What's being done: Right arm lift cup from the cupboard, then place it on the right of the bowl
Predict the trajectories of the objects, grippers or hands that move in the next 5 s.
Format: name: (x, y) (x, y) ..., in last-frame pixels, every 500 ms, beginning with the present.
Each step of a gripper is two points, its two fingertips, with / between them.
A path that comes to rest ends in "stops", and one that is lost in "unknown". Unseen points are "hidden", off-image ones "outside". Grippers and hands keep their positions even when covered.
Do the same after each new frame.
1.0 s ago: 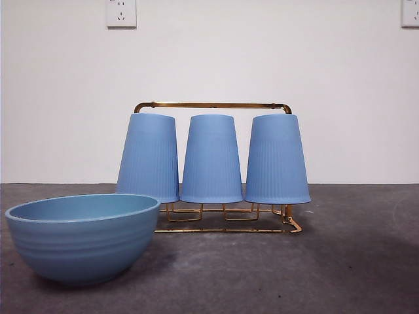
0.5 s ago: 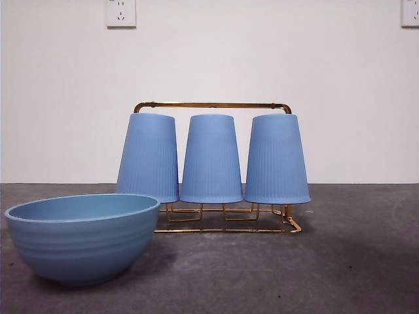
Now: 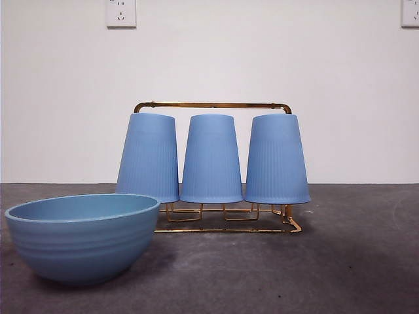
light blue ribbed cup: (277, 160) (277, 160) (277, 160) (277, 160) (277, 160) (277, 160) (277, 160) (277, 160) (276, 161) (284, 114) (317, 22)
left black gripper: outside outside (6, 70)/(2, 75) (22, 92)/(8, 97) (34, 91)/(3, 99) (35, 91)/(3, 99) (35, 91)/(3, 99) (35, 91)/(3, 99) (35, 91)/(3, 99) (35, 91)/(3, 100) (41, 83)/(7, 100)
right black gripper: outside outside (399, 52)/(404, 59) (342, 78)/(357, 86) (316, 85)/(363, 98) (273, 61)/(323, 76) (255, 88)/(303, 97) (249, 130)/(298, 132) (254, 135)/(292, 131) (266, 89)/(306, 86) (309, 0)/(348, 0)

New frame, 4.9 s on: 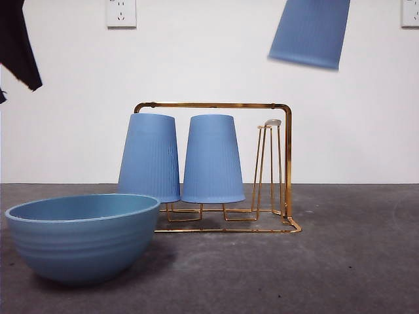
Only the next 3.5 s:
light blue ribbed cup: (313, 21) (342, 27) (301, 89) (264, 84) (229, 56) (208, 40) (192, 52) (186, 74)
left black gripper: (37, 88)/(4, 101) (63, 43)/(33, 88) (96, 65)/(75, 137) (141, 66)/(134, 97) (162, 62)/(160, 65) (170, 11)/(169, 12) (175, 0)/(173, 3) (179, 10)/(175, 20)
right black gripper: (304, 0)/(342, 0) (348, 1)/(388, 2) (313, 33)/(358, 80) (283, 17)/(322, 88) (257, 0)/(289, 68) (251, 0)/(281, 64) (310, 33)/(335, 150) (362, 167)/(406, 194)

